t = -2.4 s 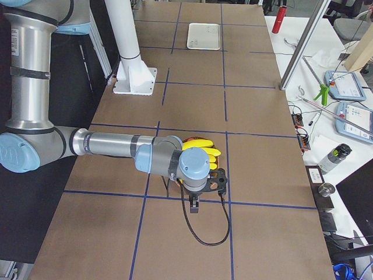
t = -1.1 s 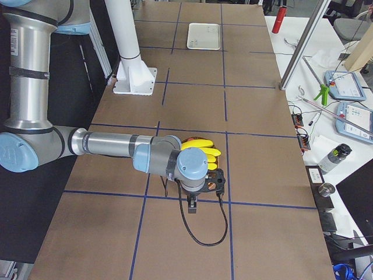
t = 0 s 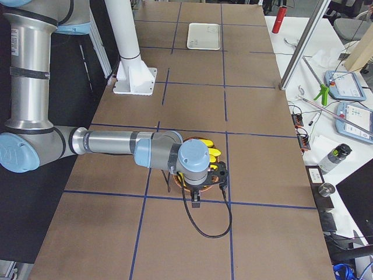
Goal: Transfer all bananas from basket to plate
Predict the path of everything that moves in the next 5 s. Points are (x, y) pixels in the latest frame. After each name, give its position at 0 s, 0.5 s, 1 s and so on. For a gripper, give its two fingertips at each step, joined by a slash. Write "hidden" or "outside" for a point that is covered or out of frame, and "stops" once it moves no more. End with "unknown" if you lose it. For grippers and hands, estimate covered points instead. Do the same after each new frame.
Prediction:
yellow banana: (195, 144) (195, 144) (195, 144) (195, 144) (195, 144) (195, 144) (195, 144) (195, 144) (195, 144) (198, 136) (201, 127)
robot's right gripper: (195, 179)/(196, 201) (203, 159)/(209, 178) (201, 130)/(206, 147) (194, 123)/(199, 139) (193, 128)/(196, 144) (191, 133)/(194, 148) (190, 135)/(192, 149) (190, 138)/(192, 150) (190, 142)/(191, 148) (190, 134)/(191, 141) (193, 126)/(194, 132)

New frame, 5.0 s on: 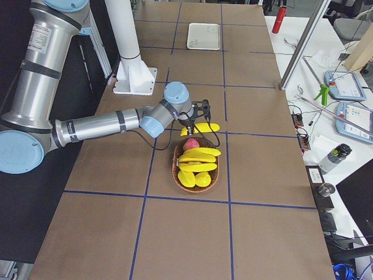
yellow banana: (200, 128) (209, 108) (211, 88) (208, 72) (205, 61) (204, 56) (203, 52) (202, 48) (202, 48) (203, 48) (208, 46)
robot's left gripper: outside outside (221, 9)/(221, 10) (219, 28)/(222, 26) (214, 36)/(221, 32) (208, 45)/(215, 41) (206, 47)/(213, 43) (205, 50)/(212, 46) (205, 51)/(209, 48) (205, 51)/(208, 49) (211, 50)/(213, 49)
robot's right gripper: (192, 126)/(193, 133) (202, 106)/(202, 113) (203, 84)/(203, 91) (200, 68)/(199, 74) (195, 56)/(195, 62) (194, 48)/(193, 55) (194, 47)/(193, 53) (192, 45)/(192, 51) (193, 45)/(193, 51) (193, 40)/(192, 54) (191, 37)/(191, 53)

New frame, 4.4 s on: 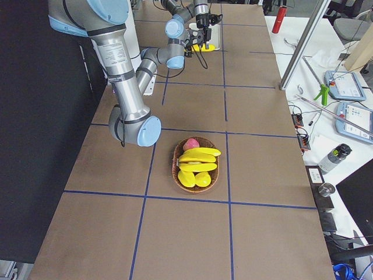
yellow banana: (202, 48) (207, 46) (210, 43) (206, 35) (203, 29) (205, 27) (207, 26) stops
robot's left gripper: (205, 51)/(208, 49) (209, 51)/(211, 50) (216, 44)/(218, 44) (210, 35)/(211, 37) (206, 29)/(207, 31) (208, 25)/(209, 28) (211, 26)/(212, 28) (212, 26)/(214, 29) (212, 22)/(215, 29) (213, 19)/(216, 25) (210, 24)/(212, 27)
robot's right gripper: (193, 42)/(192, 53) (192, 37)/(192, 53) (188, 39)/(188, 55) (189, 45)/(188, 61) (190, 46)/(189, 62) (190, 45)/(189, 62) (190, 45)/(189, 61) (190, 45)/(189, 61) (191, 50)/(190, 66) (193, 75)/(192, 90) (194, 105)/(196, 120)

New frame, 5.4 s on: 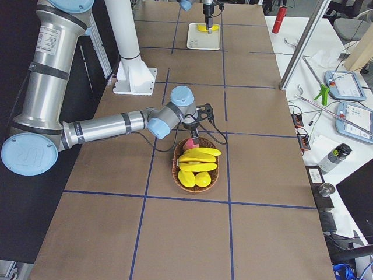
yellow banana: (197, 157) (197, 157) (197, 157) (197, 157) (197, 157) (197, 157) (199, 155) (200, 153) (205, 137) (212, 114) (214, 92)
robot's right gripper: (193, 127)/(197, 143) (190, 142)/(192, 156) (189, 148)/(191, 160) (188, 149)/(191, 161) (188, 150)/(190, 161) (188, 151)/(190, 162) (188, 154)/(189, 160) (190, 151)/(192, 157) (195, 138)/(196, 145) (204, 110)/(205, 117) (207, 74)/(207, 81)

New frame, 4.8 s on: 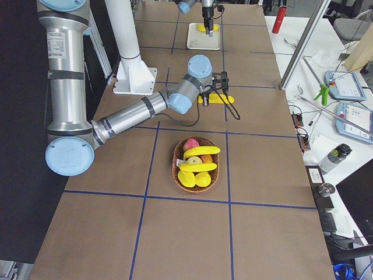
yellow banana: (216, 99) (209, 78) (203, 58) (201, 53) (200, 52) (199, 51) (200, 51) (206, 47) (211, 39) (208, 34) (205, 30)
robot's left gripper: (208, 36)/(212, 38) (206, 40)/(211, 38) (203, 42)/(208, 39) (203, 50)/(208, 47) (201, 53)/(205, 52) (202, 55)/(204, 55) (204, 55)/(206, 55) (214, 50)/(215, 50) (214, 39)/(216, 41) (210, 31)/(211, 33) (210, 30)/(211, 32)
robot's right gripper: (207, 86)/(207, 93) (202, 61)/(202, 67) (191, 53)/(191, 59) (189, 48)/(189, 54) (188, 47)/(188, 53) (186, 47)/(186, 56) (184, 41)/(186, 56) (187, 42)/(188, 57) (193, 54)/(194, 70) (198, 61)/(197, 76) (198, 62)/(198, 77)

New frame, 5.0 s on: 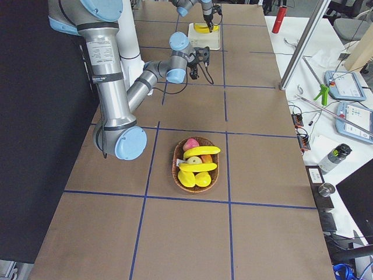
yellow banana: (202, 151) (202, 151) (202, 151) (202, 151) (202, 151) (202, 151) (202, 151) (203, 146) (207, 134) (210, 123) (212, 116)
robot's right gripper: (198, 62)/(198, 77) (199, 62)/(198, 77) (201, 67)/(200, 82) (201, 87)/(200, 102) (193, 115)/(195, 130) (193, 133)/(194, 149) (193, 143)/(194, 158) (196, 146)/(196, 158) (197, 147)/(197, 153) (201, 131)/(201, 138) (208, 102)/(208, 109)

